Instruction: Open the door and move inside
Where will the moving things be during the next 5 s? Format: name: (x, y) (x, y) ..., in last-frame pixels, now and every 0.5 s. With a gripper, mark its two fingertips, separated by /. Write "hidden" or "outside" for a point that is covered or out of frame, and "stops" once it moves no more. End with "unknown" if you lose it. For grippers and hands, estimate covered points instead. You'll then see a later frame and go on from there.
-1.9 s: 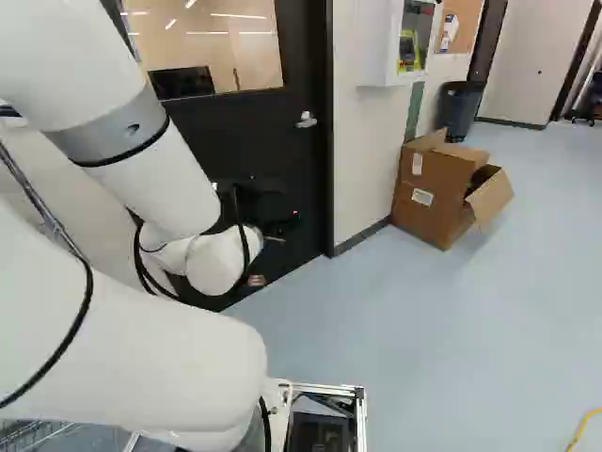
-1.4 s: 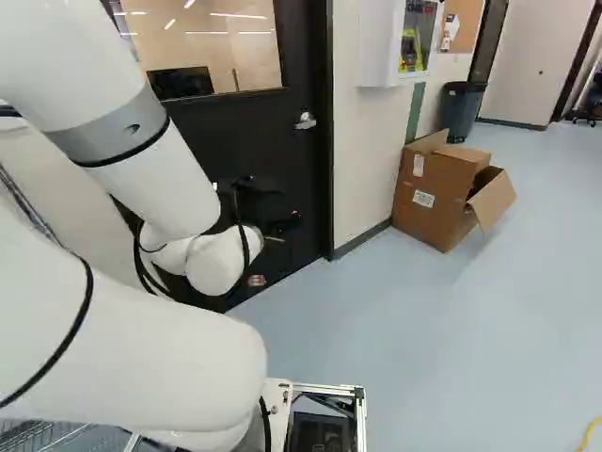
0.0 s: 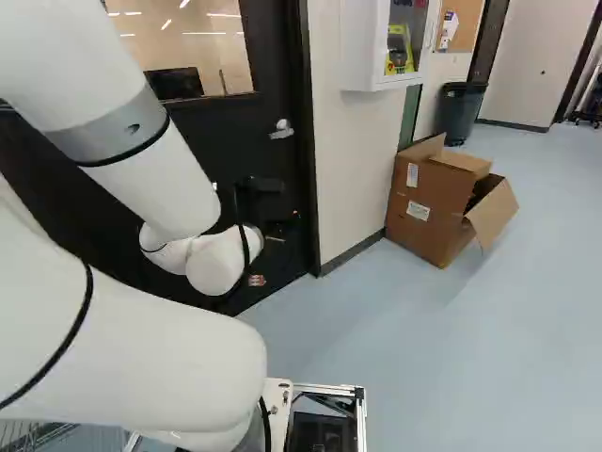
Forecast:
black door with window: (186, 153) (179, 155) (172, 158) (188, 161) (197, 163) stops
black robot gripper: (297, 217)/(277, 218) (297, 217)/(277, 218) (297, 217)/(277, 218) (297, 217)/(277, 218) (297, 217)/(277, 218) (297, 216)/(277, 217) (298, 209)/(277, 210) (298, 198)/(277, 199) (298, 184)/(277, 185) (298, 170)/(277, 171) (298, 157)/(277, 158)

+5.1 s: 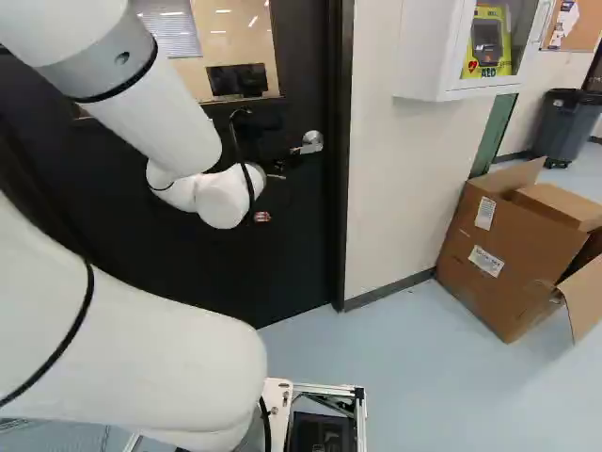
black robot gripper: (298, 154)/(277, 155) (299, 146)/(280, 147) (301, 138)/(282, 139) (301, 138)/(284, 139) (302, 145)/(285, 146) (303, 151)/(286, 152) (302, 158)/(285, 159) (301, 165)/(285, 166) (304, 171)/(286, 172) (308, 170)/(289, 171) (312, 162)/(293, 163)

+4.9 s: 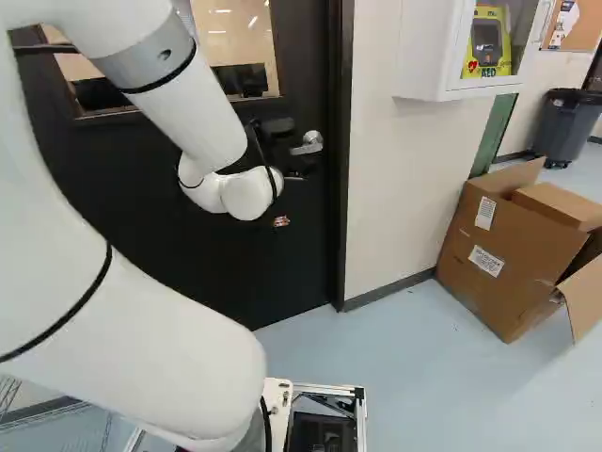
black robot gripper: (311, 164)/(293, 165) (314, 153)/(294, 154) (312, 140)/(293, 141) (313, 139)/(295, 140) (315, 138)/(297, 139) (315, 142)/(299, 143) (315, 149)/(300, 150) (314, 157)/(299, 157) stops

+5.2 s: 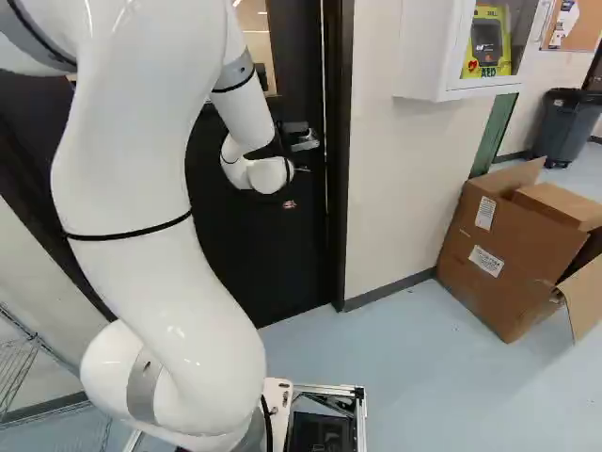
black door with window: (196, 162) (194, 161) (193, 159) (192, 158) (191, 157) (190, 157) (188, 156) stops
black robot gripper: (313, 158)/(299, 159) (308, 156)/(294, 157) (304, 154)/(290, 155) (300, 154)/(286, 155) (296, 153)/(283, 154) (292, 152)/(278, 153) (287, 151)/(274, 152) (283, 151)/(271, 152) (279, 152)/(267, 153) (270, 153)/(257, 154) (257, 152)/(244, 153)

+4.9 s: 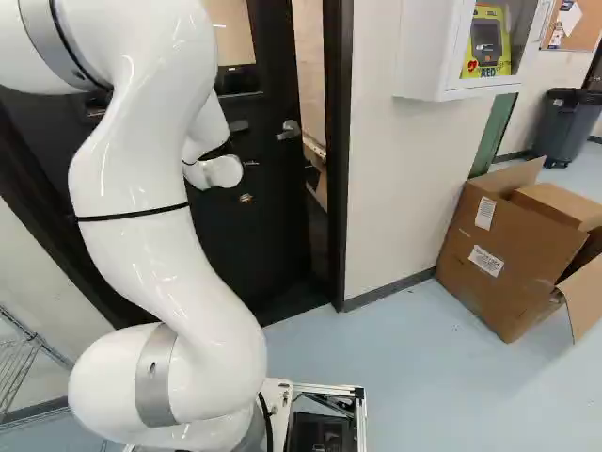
black door with window: (186, 154) (182, 152) (177, 149) (173, 147) stops
black robot gripper: (259, 153)/(245, 153) (249, 150)/(237, 151) (245, 150)/(233, 151) (244, 151)/(232, 152) (248, 154)/(236, 155) (255, 157)/(241, 158) (262, 163)/(248, 164) (270, 169)/(254, 170) (279, 177)/(262, 178) (289, 185)/(269, 186) (297, 187)/(276, 188)

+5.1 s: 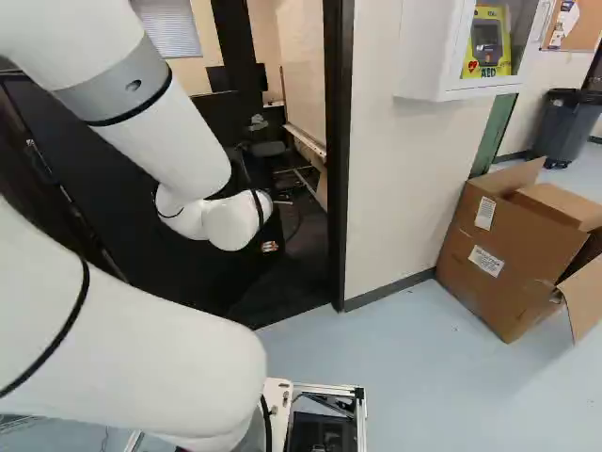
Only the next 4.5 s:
black door with window: (172, 146) (172, 146) (172, 147) (179, 149) (205, 153) (219, 156) (220, 159) (218, 162) (216, 164) (214, 168)

